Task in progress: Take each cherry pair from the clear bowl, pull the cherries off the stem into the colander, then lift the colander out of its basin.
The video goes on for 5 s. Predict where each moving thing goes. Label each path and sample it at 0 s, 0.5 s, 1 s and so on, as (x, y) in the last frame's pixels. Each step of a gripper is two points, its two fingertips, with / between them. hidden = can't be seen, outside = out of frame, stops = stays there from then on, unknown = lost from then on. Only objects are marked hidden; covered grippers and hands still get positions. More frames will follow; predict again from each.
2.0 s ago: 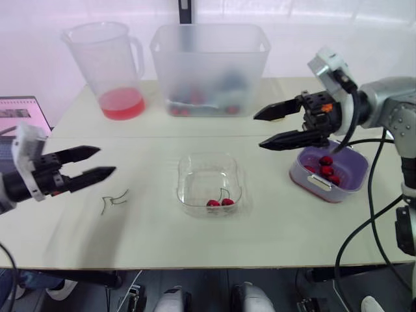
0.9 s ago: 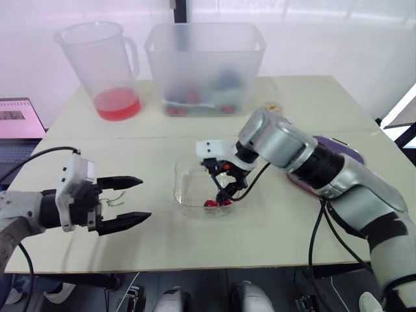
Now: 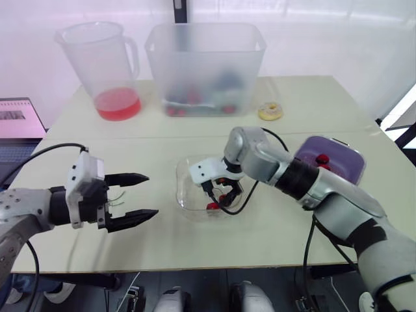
red cherry: (224, 200) (224, 200) (223, 199) (223, 199) (216, 162) (210, 125) (208, 113) (208, 114) (207, 113) (203, 112) (203, 119)
red cherry: (213, 208) (214, 208) (215, 209) (216, 209) (210, 175) (203, 142) (197, 129) (196, 127) (197, 128) (193, 128) (188, 133)
green cherry stem: (219, 192) hidden hidden hidden hidden (198, 109) (197, 111) (198, 110) (199, 110) (197, 108) (197, 111)
left gripper: (150, 178)/(159, 211) (152, 177)/(161, 209) (154, 175)/(163, 208) (156, 174)/(164, 206) (163, 139)/(173, 161) (170, 105)/(181, 117) (196, 88)/(213, 101) (200, 91)/(211, 100) (203, 93)/(209, 98) (201, 93)/(204, 95) (200, 100)/(202, 102)
right gripper: (228, 194)/(222, 206) (227, 195)/(221, 206) (227, 195)/(220, 205) (227, 196)/(220, 205) (218, 157)/(214, 168) (209, 119)/(208, 132) (209, 106)/(206, 120) (208, 107)/(205, 120) (207, 107)/(203, 119) (218, 100)/(210, 123) (228, 101)/(218, 130)

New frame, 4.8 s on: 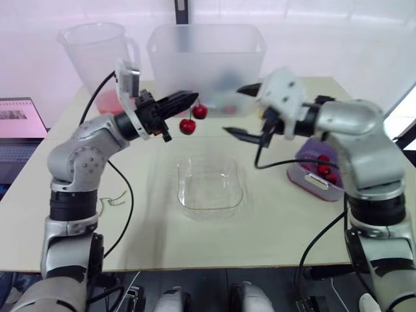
red cherry: (200, 111) (207, 132) (211, 132) (211, 137) (230, 143) (306, 141) (315, 156) hidden hidden hidden hidden
red cherry: (187, 126) (190, 144) (194, 144) (194, 144) (192, 145) (185, 144) (180, 141) (184, 130) (186, 124) (186, 125) (189, 133)
green cherry stem: (194, 104) (201, 122) (205, 121) (206, 123) (202, 125) (192, 124) (186, 122) (188, 109) (192, 103) stops
left gripper: (196, 92)/(199, 94) (205, 111)/(207, 114) (210, 111)/(213, 113) (210, 111)/(213, 114) (207, 113)/(210, 115) (198, 111)/(200, 112) (190, 108)/(192, 110) (192, 92)/(193, 94) (195, 85)/(197, 87) (197, 87)/(199, 89) (197, 88)/(199, 90)
right gripper: (235, 91)/(222, 128) (217, 115)/(212, 134) (211, 123)/(203, 135) (211, 129)/(203, 140) (230, 136)/(223, 147) (306, 135)/(299, 144) (325, 131)/(312, 147) (245, 127)/(236, 142) (189, 121)/(183, 131) (177, 119)/(171, 126) (180, 129)/(174, 134)

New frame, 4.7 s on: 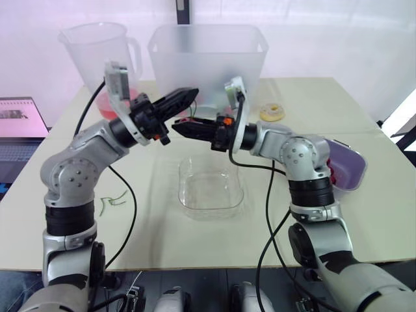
red cherry: (186, 125) (191, 139) (196, 152) (259, 136) (321, 147) (332, 166) (327, 170) (329, 171) stops
green cherry stem: (193, 105) (192, 107) (191, 108) (178, 115) (163, 140) (154, 159) (126, 176) (116, 190) (116, 194) stops
left gripper: (197, 88)/(199, 90) (197, 87)/(199, 89) (198, 86)/(199, 88) (184, 93)/(186, 95) (170, 122)/(172, 124) (162, 143)/(164, 146) (134, 161)/(136, 163) (119, 174)/(121, 176) (139, 155)/(145, 170) (180, 135)/(183, 165) (205, 139)/(203, 173)
right gripper: (177, 120)/(171, 126) (182, 134)/(177, 140) (186, 148)/(182, 154) (250, 132)/(244, 140) (316, 143)/(308, 152) (333, 151)/(323, 166) (298, 123)/(299, 147) (270, 126)/(277, 154) (277, 137)/(280, 164) (321, 155)/(312, 181) (359, 175)/(340, 198)

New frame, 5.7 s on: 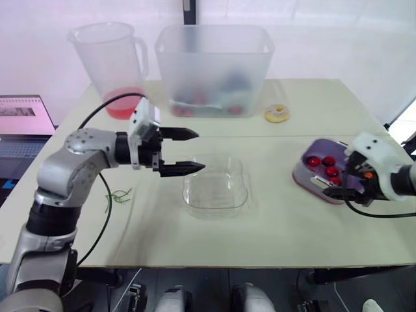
red cherry: (314, 162) (314, 161) (316, 158) (322, 146) (323, 138) (332, 137) (338, 132) (336, 138) (320, 120) (298, 113) (279, 126)
red cherry: (332, 172) (333, 171) (335, 169) (341, 157) (342, 151) (348, 149) (352, 144) (350, 149) (335, 130) (314, 123) (297, 136)
purple colander: (334, 170) (334, 170) (335, 167) (339, 155) (340, 148) (346, 147) (349, 142) (347, 146) (326, 124) (302, 115) (285, 128)
left gripper: (200, 135)/(206, 166) (197, 135)/(205, 165) (195, 134)/(205, 165) (200, 134)/(209, 164) (204, 130)/(213, 160) (204, 130)/(212, 160) (202, 131)/(210, 160) (202, 131)/(210, 160) (186, 137)/(197, 163) (168, 143)/(181, 166) (155, 146)/(169, 168)
right gripper: (338, 177)/(322, 191) (330, 179)/(319, 189) (325, 178)/(317, 185) (330, 171)/(324, 177) (331, 164)/(327, 169) (336, 160)/(332, 163) (338, 154)/(334, 157) (336, 158)/(332, 161) (319, 140)/(315, 144) (315, 122)/(310, 130) (328, 113)/(321, 128)

